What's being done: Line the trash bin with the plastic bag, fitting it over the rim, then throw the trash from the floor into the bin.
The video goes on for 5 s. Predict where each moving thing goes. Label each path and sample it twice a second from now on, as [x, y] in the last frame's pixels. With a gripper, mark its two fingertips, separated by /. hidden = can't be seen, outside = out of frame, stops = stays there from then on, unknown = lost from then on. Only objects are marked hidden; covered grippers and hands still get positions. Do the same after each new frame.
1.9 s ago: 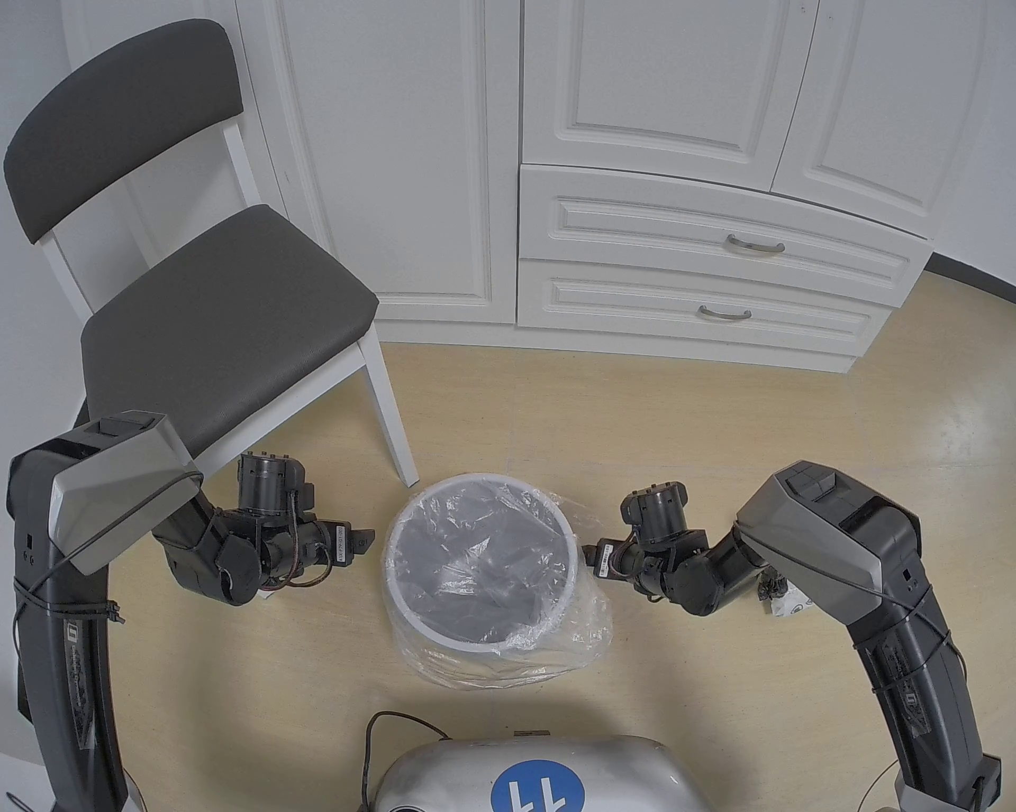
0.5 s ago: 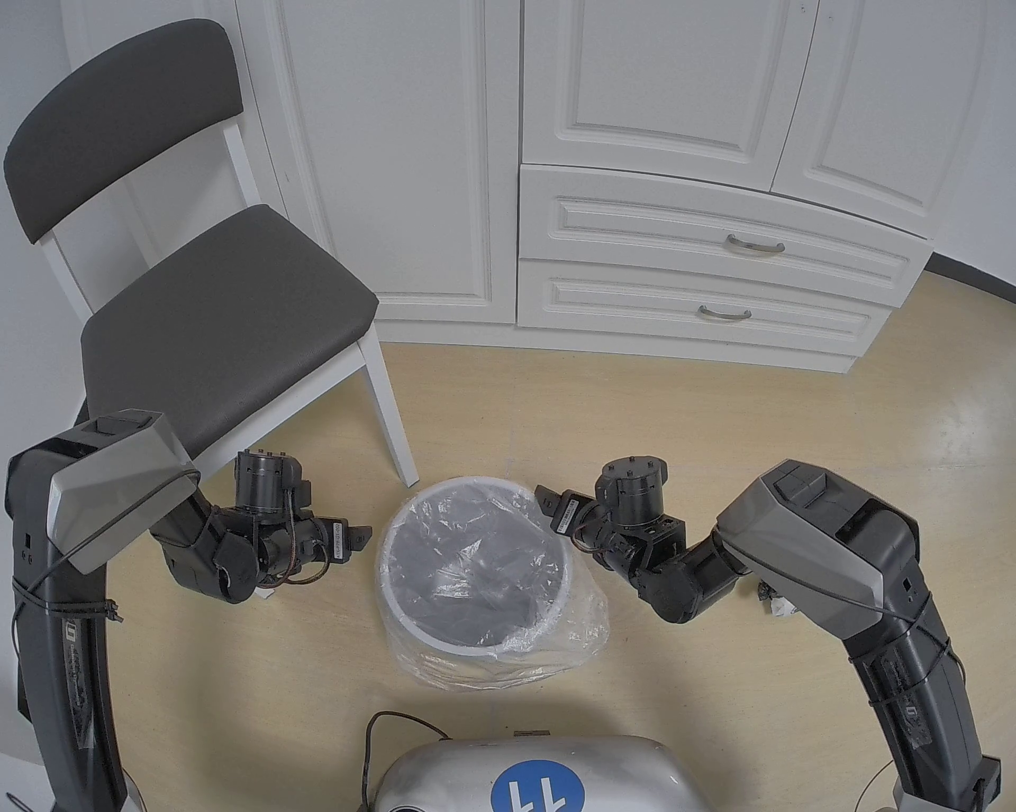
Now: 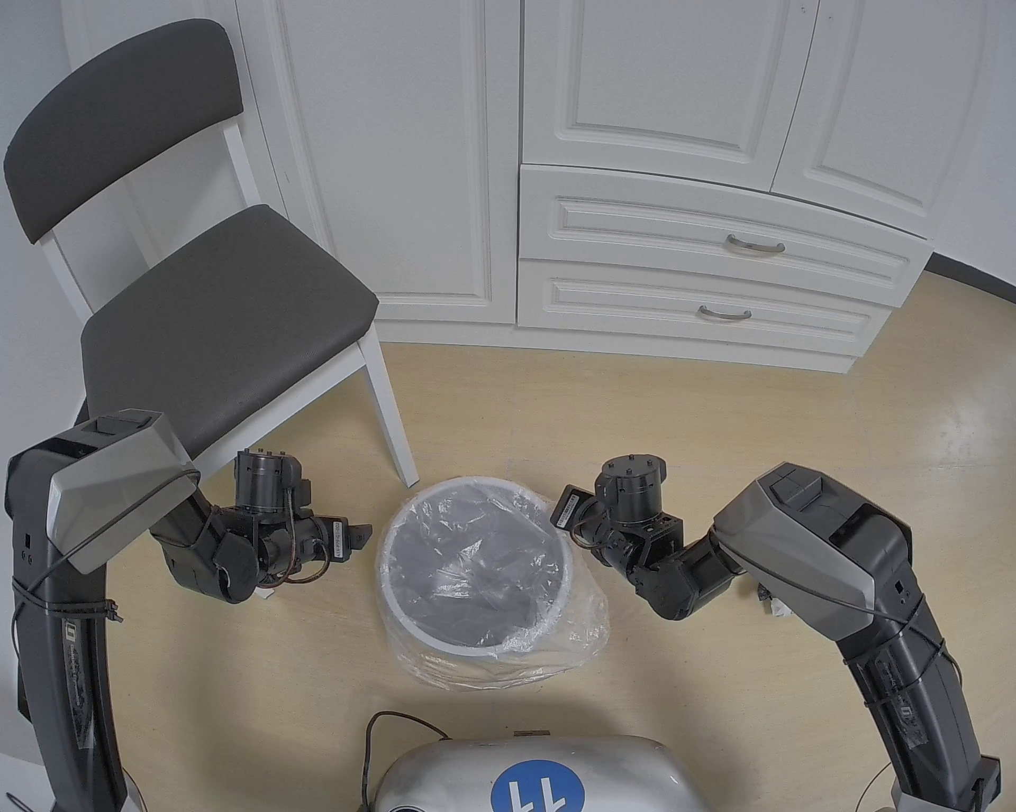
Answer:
robot's left gripper: [305, 522]/[369, 527] [305, 521]/[368, 526] [303, 519]/[367, 525] [298, 512]/[362, 517] [296, 510]/[360, 515] [295, 508]/[359, 512] [295, 508]/[359, 512] [295, 508]/[359, 512] [290, 503]/[355, 507] [275, 486]/[340, 489] [264, 474]/[330, 476]
robot's right gripper: [570, 494]/[573, 495] [584, 477]/[589, 479] [565, 473]/[625, 498] [534, 487]/[596, 516] [531, 491]/[592, 520] [526, 487]/[574, 509] [552, 497]/[556, 498] [576, 503]/[579, 505] [560, 461]/[564, 462] [493, 556]/[497, 555] [472, 579]/[476, 577]

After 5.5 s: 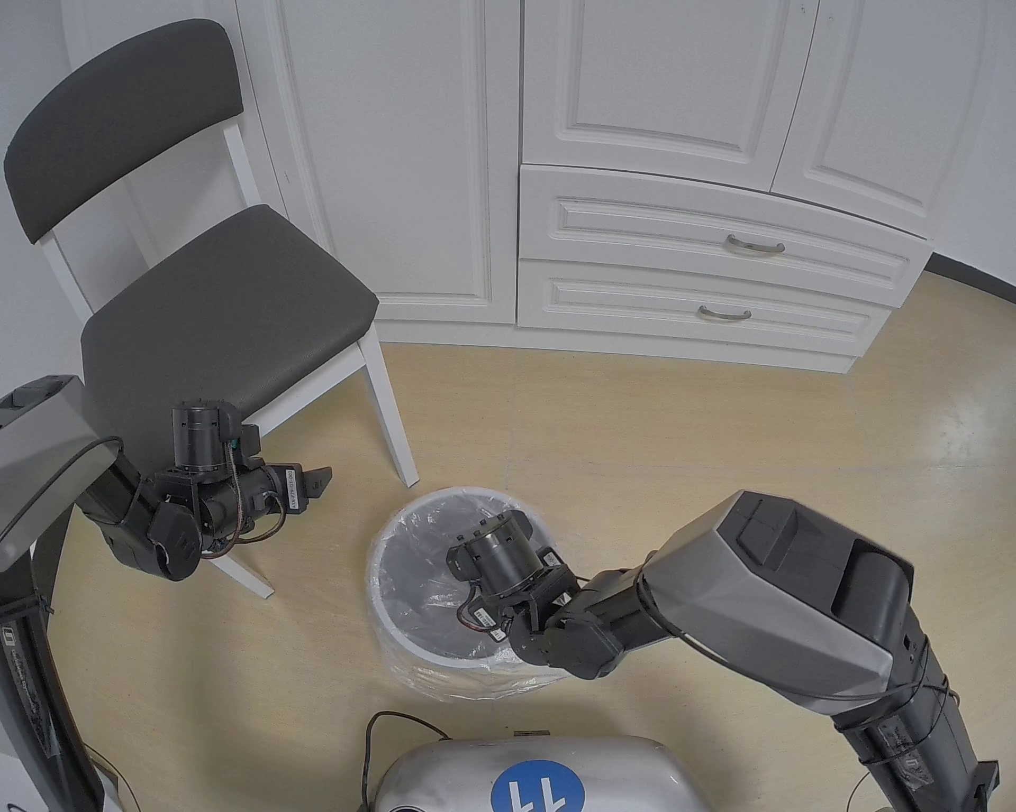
robot's right gripper: [512, 576]/[515, 574] [528, 545]/[531, 543] [466, 561]/[469, 559] [465, 577]/[468, 575] [506, 545]/[509, 543] [512, 524]/[515, 522] [541, 518]/[545, 516] [563, 505]/[567, 504] [538, 529]/[542, 527] [565, 529]/[569, 527] [566, 528]/[569, 526]

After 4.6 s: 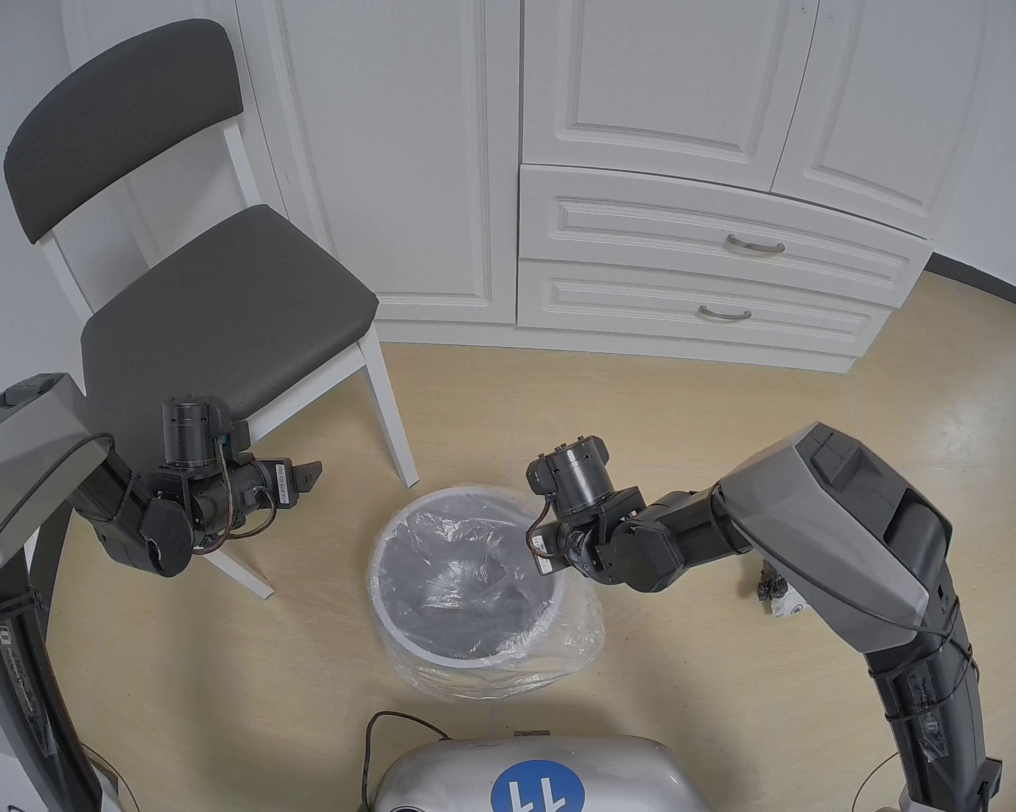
robot's left gripper: [251, 465]/[317, 465] [250, 465]/[316, 465] [250, 466]/[316, 466] [250, 467]/[316, 467] [250, 472]/[315, 472] [254, 502]/[324, 506] [207, 544]/[281, 554] [152, 537]/[228, 547] [117, 517]/[192, 517] [118, 501]/[194, 501] [124, 495]/[201, 496]
robot's right gripper: [563, 529]/[567, 528] [568, 530]/[572, 529] [573, 532]/[576, 531] [589, 518]/[593, 518] [577, 499]/[644, 500] [588, 518]/[668, 513] [663, 517]/[739, 488] [777, 497]/[844, 469] [806, 519]/[863, 491] [786, 534]/[839, 521] [766, 510]/[817, 507]

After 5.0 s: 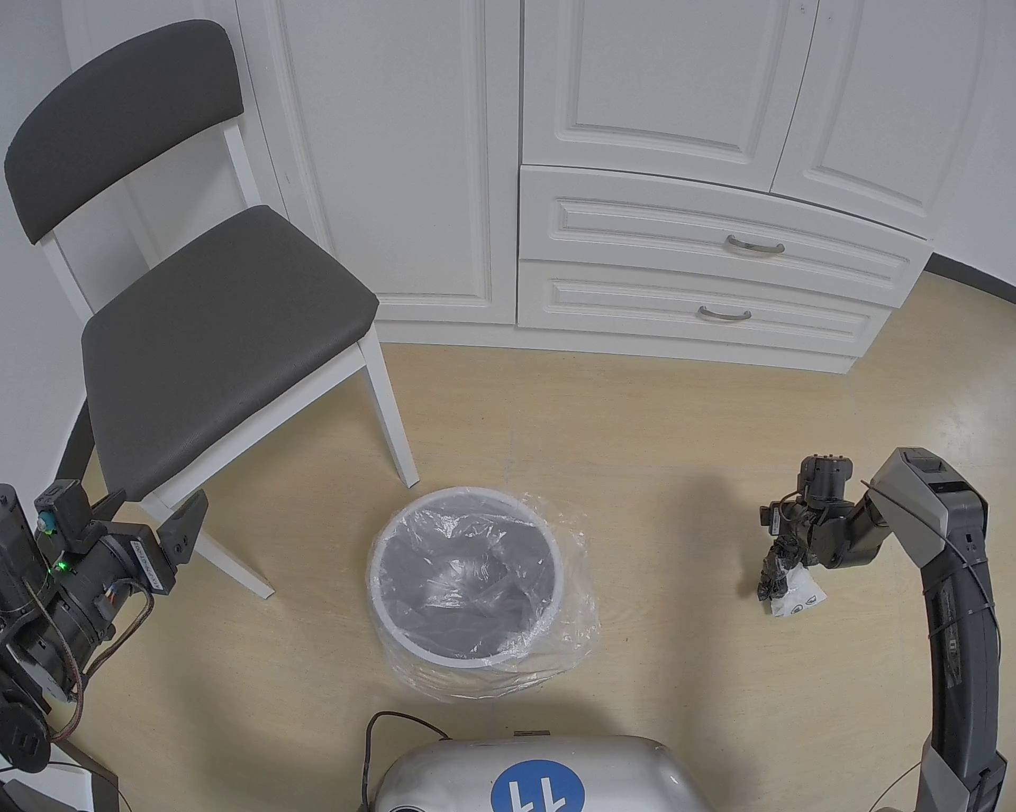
crumpled black and white plastic trash: [792, 566] [787, 571] [779, 577] [775, 584] [775, 576] [817, 555] [839, 517] [702, 456] [598, 479] [513, 525] [452, 564]
robot's left gripper: [124, 495]/[201, 496] [129, 498]/[205, 496] [133, 495]/[210, 492] [128, 482]/[205, 478] [124, 503]/[202, 504] [120, 483]/[200, 486] [112, 469]/[193, 471] [99, 443]/[179, 438] [86, 426]/[164, 416] stops
robot's right gripper: [766, 510]/[817, 507] [757, 520]/[805, 525] [753, 545]/[801, 551] [772, 559]/[780, 561] [778, 552]/[782, 552] [806, 532]/[810, 532] [835, 461]/[840, 460] [697, 370]/[703, 369] [520, 460]/[527, 458] [443, 506]/[450, 506] [450, 517]/[456, 516]

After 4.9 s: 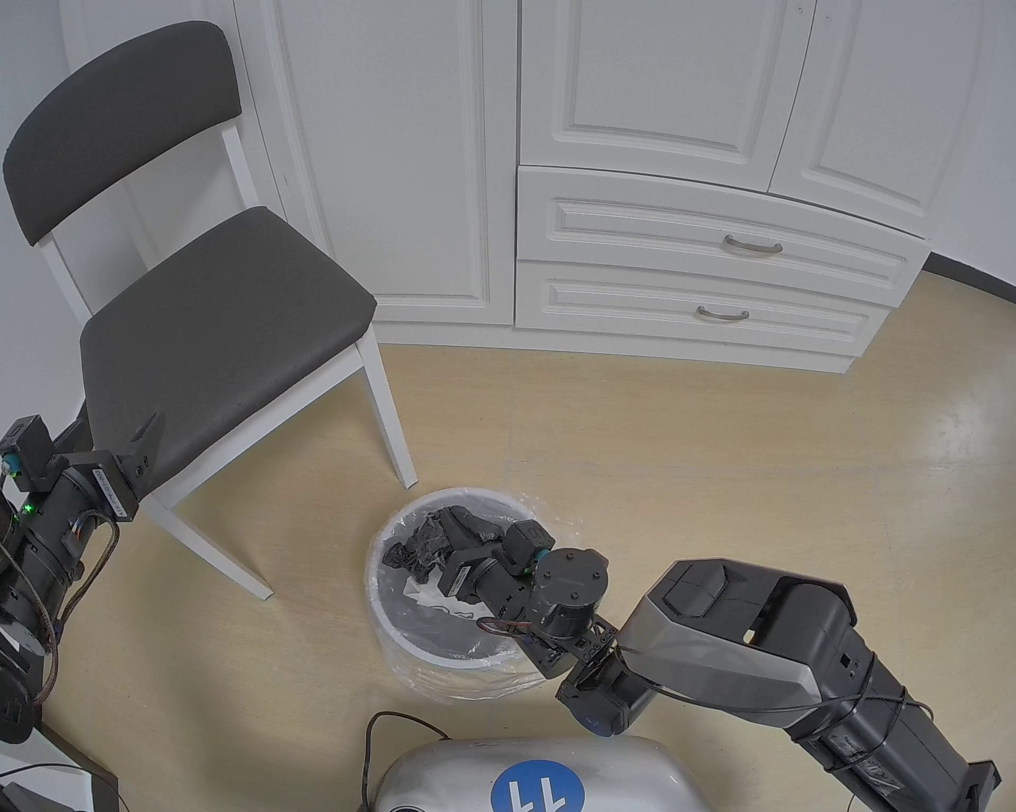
round gray trash bin with white rim: [465, 580] [533, 579] [575, 585] [589, 592] stops
clear plastic bag: [483, 593] [539, 592] [578, 600] [583, 612] stops
crumpled black and white plastic trash: [444, 561] [480, 573] [510, 559] [549, 550] [561, 555] [567, 562] [572, 569] [571, 576] [568, 583] stops
robot's left gripper: [81, 425]/[157, 414] [83, 426]/[158, 415] [90, 436]/[166, 427] [92, 439]/[168, 430] [96, 445]/[172, 439] [118, 455]/[194, 459] [118, 454]/[194, 458] [117, 452]/[193, 455] [117, 452]/[193, 455] [118, 455]/[194, 460] [88, 483]/[166, 486]
robot's right gripper: [446, 514]/[451, 513] [463, 538]/[469, 537] [487, 513]/[493, 511] [533, 502]/[538, 500] [564, 519]/[570, 517] [564, 526]/[570, 524] [559, 527]/[565, 525] [561, 549]/[567, 546] [533, 562]/[594, 533] [558, 535]/[625, 501] [671, 492]/[747, 462]

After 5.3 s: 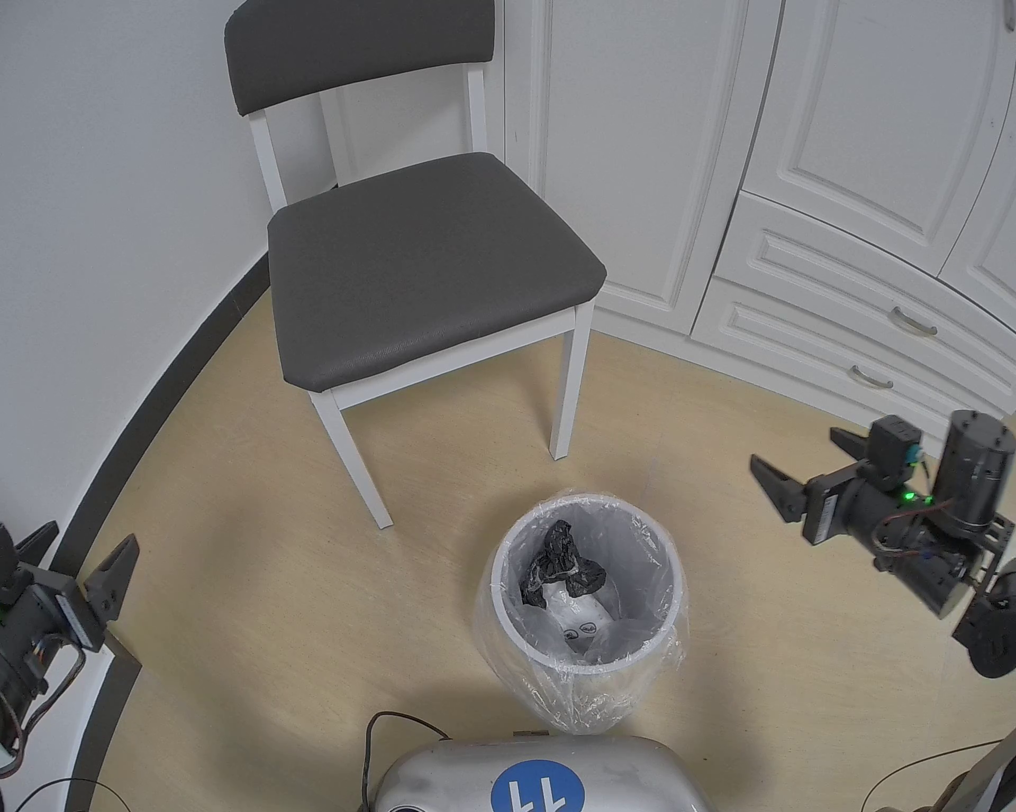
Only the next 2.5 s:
robot's left gripper: [55, 525]/[131, 536] outside/[27, 548] outside/[5, 639] [15, 665]/[79, 689] [38, 677]/[107, 709] [43, 680]/[115, 715]
robot's right gripper: [757, 458]/[833, 432] [962, 434]/[1014, 420] outside [977, 659]/outside [943, 695]/[999, 656] [944, 694]/[999, 656]

